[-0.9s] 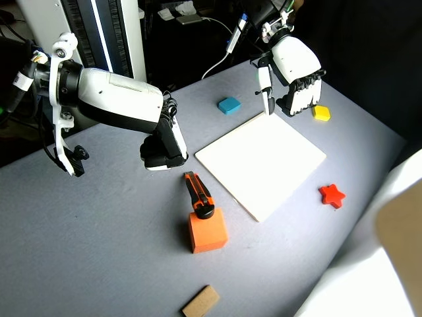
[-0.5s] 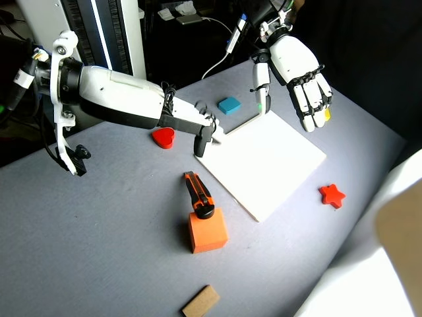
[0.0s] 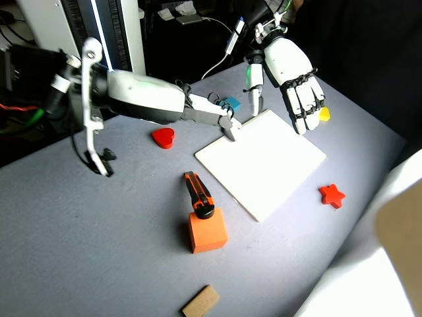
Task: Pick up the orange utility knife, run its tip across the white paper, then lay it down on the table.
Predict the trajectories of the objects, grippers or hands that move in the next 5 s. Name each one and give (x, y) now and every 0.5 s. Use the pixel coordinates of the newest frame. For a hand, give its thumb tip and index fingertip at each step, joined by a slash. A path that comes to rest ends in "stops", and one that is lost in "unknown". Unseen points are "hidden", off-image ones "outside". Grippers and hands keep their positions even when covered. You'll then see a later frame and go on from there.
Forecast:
orange and black utility knife: (199, 195) (199, 195) (199, 195) (199, 195) (199, 195) (199, 195) (200, 195) (200, 195) (196, 192) (207, 180) (226, 170)
orange cube: (208, 230) (208, 230) (208, 230) (208, 230) (208, 230) (208, 230) (208, 230) (208, 230) (194, 234) (187, 236) (187, 236)
left robot hand: (166, 122)/(240, 129) (171, 155)/(243, 149) (173, 177)/(244, 159) (165, 161)/(236, 139) (164, 184)/(233, 163) (172, 191)/(234, 172) (180, 195)/(237, 182) (188, 200)/(239, 193) (187, 206)/(214, 195) (203, 199)/(217, 185) (231, 194)/(239, 181)
right robot hand: (255, 116)/(301, 133) (248, 114)/(299, 132) (243, 112)/(298, 131) (243, 112)/(297, 131) (243, 112)/(297, 131) (241, 112)/(295, 131) (245, 113)/(300, 130) (248, 113)/(305, 130) (248, 114)/(304, 131) (248, 113)/(304, 131) (253, 114)/(309, 129)

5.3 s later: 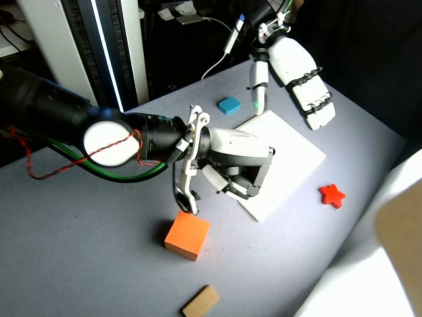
orange and black utility knife: (236, 168) (255, 141) (259, 138) (257, 137) (249, 137) (244, 134) (240, 133) hidden hidden (185, 177) (186, 180)
left robot hand: (247, 197)/(251, 183) (291, 164)/(283, 148) (295, 154)/(284, 140) (293, 150)/(281, 137) (284, 149)/(272, 137) (278, 148)/(267, 136) (262, 153)/(254, 140) (205, 178)/(211, 166) (170, 195)/(183, 184) (170, 190)/(197, 184) (163, 180)/(208, 178)
right robot hand: (258, 114)/(315, 129) (279, 112)/(333, 121) (281, 114)/(334, 123) (286, 115)/(339, 124) (286, 115)/(338, 125) (283, 115)/(335, 126) (280, 115)/(332, 127) (277, 115)/(329, 129) (267, 116)/(319, 133) (260, 116)/(311, 134) (258, 116)/(311, 133)

